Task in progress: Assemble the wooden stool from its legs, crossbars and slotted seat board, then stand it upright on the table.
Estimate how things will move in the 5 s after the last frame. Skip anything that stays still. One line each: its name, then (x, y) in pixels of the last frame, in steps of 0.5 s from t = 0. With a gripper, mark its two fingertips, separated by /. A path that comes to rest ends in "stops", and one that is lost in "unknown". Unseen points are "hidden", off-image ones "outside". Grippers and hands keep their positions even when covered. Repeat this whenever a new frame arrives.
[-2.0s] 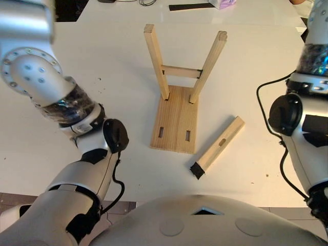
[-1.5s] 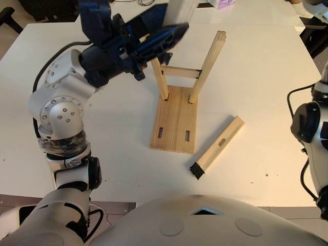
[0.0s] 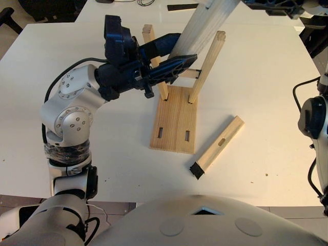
wooden seat board with two legs and crossbar: (177, 97) (177, 97) (177, 97) (177, 97) (177, 97) (177, 97) (177, 97) (177, 97) (178, 96) (180, 91) (174, 90)
wooden leg with attached crossbar: (197, 17) (198, 20) (199, 23) (197, 25) (192, 29) (200, 50) (206, 82) (203, 108) (199, 109) (199, 106) (196, 107)
left gripper: (186, 35)/(197, 56) (184, 38)/(196, 59) (185, 40)/(197, 61) (184, 43)/(195, 63) (183, 45)/(194, 66) (144, 63)/(157, 75) (105, 85)/(120, 85) (89, 98)/(102, 91) (91, 100)/(105, 94) (98, 104)/(111, 97) (110, 106)/(122, 99)
right gripper: (236, 0)/(235, 0) (238, 0)/(238, 0) (242, 0)/(240, 0) (253, 0)/(250, 0) (233, 0)/(232, 0) (218, 26)/(219, 36) (212, 66)/(213, 82) (206, 97)/(206, 113) (203, 97)/(201, 113) (202, 95)/(201, 112) (199, 98)/(199, 114)

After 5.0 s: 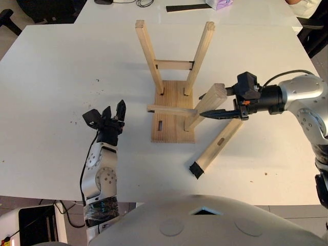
wooden seat board with two legs and crossbar: (174, 90) (173, 86) (175, 82) stops
wooden leg with attached crossbar: (196, 107) (196, 101) (199, 96) stops
slotted wooden leg with black tip: (218, 147) (218, 147) (218, 147) (218, 147) (223, 146) (241, 144) (265, 142) (265, 142) (264, 139) (250, 129) (231, 124)
left gripper: (110, 106)/(122, 99) (120, 105)/(133, 99) (113, 102)/(126, 97) (106, 112)/(120, 107) (107, 115)/(120, 110) (110, 112)/(123, 107) (112, 110)/(125, 105) (110, 111)/(123, 105) (109, 110)/(121, 104) (109, 108)/(121, 102) (107, 112)/(119, 105)
right gripper: (199, 98)/(199, 114) (199, 93)/(199, 109) (208, 75)/(205, 95) (207, 119)/(207, 141) (199, 153)/(202, 175) (221, 145)/(224, 165) (257, 127)/(260, 147) (277, 132)/(280, 150) (281, 126)/(282, 143) (258, 110)/(256, 125) (245, 108)/(237, 118)

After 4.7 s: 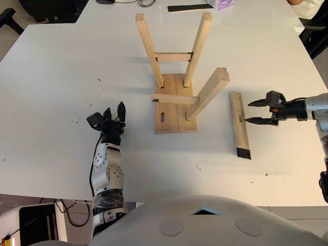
slotted wooden leg with black tip: (240, 125) (225, 123) (221, 123) (230, 113) (233, 111) (234, 111) (232, 110) (233, 110) (234, 111) (234, 111) (238, 110)
left gripper: (109, 108)/(121, 101) (105, 115)/(118, 108) (105, 118)/(118, 111) (106, 116)/(119, 110) (107, 115)/(119, 109) (107, 113)/(119, 107) (105, 115)/(117, 108) stops
right gripper: (248, 105)/(244, 120) (243, 110)/(232, 117) (233, 117)/(220, 123) (245, 106)/(231, 113) (246, 97)/(234, 107) (216, 114)/(208, 127) (234, 107)/(228, 121) (235, 108)/(227, 118) (237, 110)/(225, 115) (238, 112)/(224, 113) (241, 116)/(227, 118)

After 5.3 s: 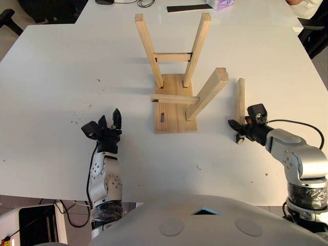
slotted wooden leg with black tip: (240, 110) (247, 108) (284, 35) (277, 21) (270, 8) (253, 3) (227, 4) (215, 3) (207, 5) (203, 5) (201, 6)
left gripper: (104, 115)/(117, 108) (104, 114)/(116, 107) (50, 49)/(61, 35) (54, 46)/(64, 31) (59, 44)/(68, 27) (115, 9)/(130, 5) (151, 0)/(171, 0) (155, 0)/(175, 0) (157, 0)/(176, 0) (162, 0)/(181, 0) (165, 0)/(183, 0)
right gripper: (243, 118)/(228, 120) (248, 116)/(233, 117) (275, 51)/(261, 47) (274, 30)/(260, 29) (272, 8)/(258, 10) (252, 1)/(237, 1) (228, 0)/(215, 25) (217, 0)/(206, 32) (211, 3)/(203, 39) (209, 7)/(202, 43) (208, 8)/(202, 44)

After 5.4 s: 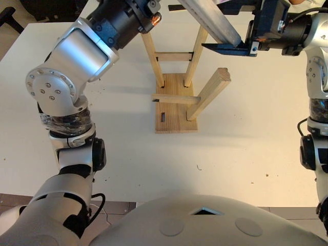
wooden seat board with two legs and crossbar: (175, 81) (175, 81) (175, 81) (175, 81) (175, 81) (175, 81) (173, 84) (173, 84) (173, 82) (172, 79) (174, 73)
wooden leg with attached crossbar: (199, 95) (199, 95) (199, 95) (199, 95) (199, 95) (199, 95) (206, 93) (208, 93) (207, 91) (204, 88) (206, 80)
slotted wooden leg with black tip: (200, 6) (195, 6) (181, 25) (160, 55) (139, 86) (138, 101) (140, 104) (143, 103) (145, 99) (144, 94) (152, 89)
left gripper: (167, 0)/(184, 0) (157, 0)/(176, 0) (152, 17)/(169, 21) (149, 46)/(161, 56) (146, 75)/(153, 90) (149, 89)/(155, 106) (150, 94)/(155, 110) (153, 93)/(157, 109) (154, 89)/(158, 105) (153, 85)/(157, 99) (161, 79)/(166, 93)
right gripper: (208, 9)/(201, 45) (215, 2)/(205, 45) (233, 0)/(219, 35) (257, 0)/(238, 19) (282, 0)/(257, 3) (281, 0)/(254, 0) (281, 0)/(254, 9) (283, 0)/(255, 18) (275, 11)/(247, 34) (259, 30)/(234, 55) (252, 24)/(228, 50)

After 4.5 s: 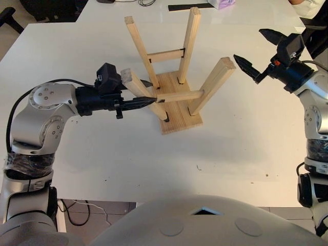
wooden seat board with two legs and crossbar: (172, 79) (174, 73) (175, 72) (175, 73) (174, 73) (173, 73) (173, 74) (173, 74) (173, 74) stops
wooden leg with attached crossbar: (204, 88) (206, 80) (209, 78) (206, 81) (206, 81) (206, 81) (206, 80) (206, 80) (206, 81) (203, 83) (200, 86)
slotted wooden leg with black tip: (144, 94) (152, 89) (156, 88) (154, 91) (154, 89) (154, 87) (155, 88) (156, 89) (156, 90) (152, 91) (148, 93)
left gripper: (153, 85)/(157, 99) (161, 79)/(166, 93) (166, 79)/(170, 94) (162, 83)/(165, 97) (162, 81)/(165, 95) (161, 79)/(165, 92) (162, 79)/(166, 92) (163, 80)/(167, 93) (163, 81)/(167, 94) (159, 83)/(163, 97) (156, 85)/(159, 99)
right gripper: (259, 30)/(234, 55) (252, 24)/(228, 50) (256, 28)/(232, 54) (254, 24)/(225, 48) (212, 25)/(188, 51) (169, 26)/(150, 53) (166, 45)/(152, 65) (172, 68)/(164, 78) (181, 84)/(177, 87) (196, 76)/(191, 79) (211, 67)/(206, 72)

